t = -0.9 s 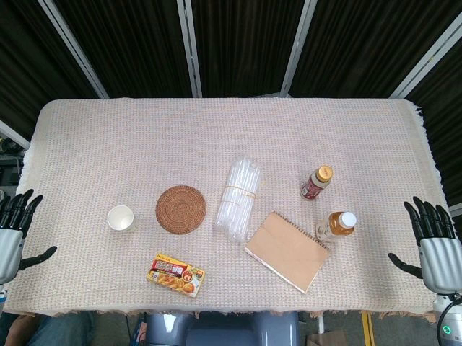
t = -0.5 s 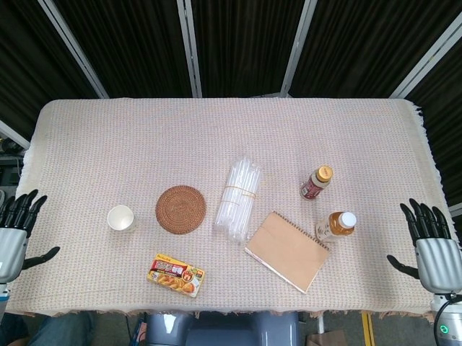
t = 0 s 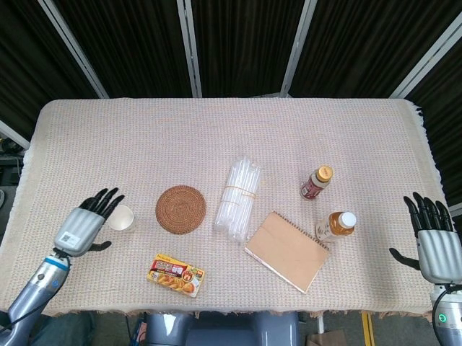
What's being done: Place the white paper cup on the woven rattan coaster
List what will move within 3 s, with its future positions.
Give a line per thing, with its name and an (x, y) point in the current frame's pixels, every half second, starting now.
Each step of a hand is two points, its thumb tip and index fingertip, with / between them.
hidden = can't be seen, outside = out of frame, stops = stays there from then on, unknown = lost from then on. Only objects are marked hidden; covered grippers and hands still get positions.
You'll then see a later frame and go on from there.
white paper cup: (122, 219) (123, 220) (131, 220) (161, 211) (180, 205) stops
left robot hand: (110, 243)/(123, 196) (121, 233)/(136, 197) (130, 231)/(138, 211) (158, 221)/(166, 201) (176, 215)/(184, 196) (164, 210)/(181, 165) (92, 231)/(84, 180)
right robot hand: (391, 249)/(404, 197) (397, 246)/(414, 194) (401, 244)/(420, 193) (407, 242)/(427, 191) (412, 241)/(435, 190) (409, 241)/(431, 190) (406, 245)/(426, 193)

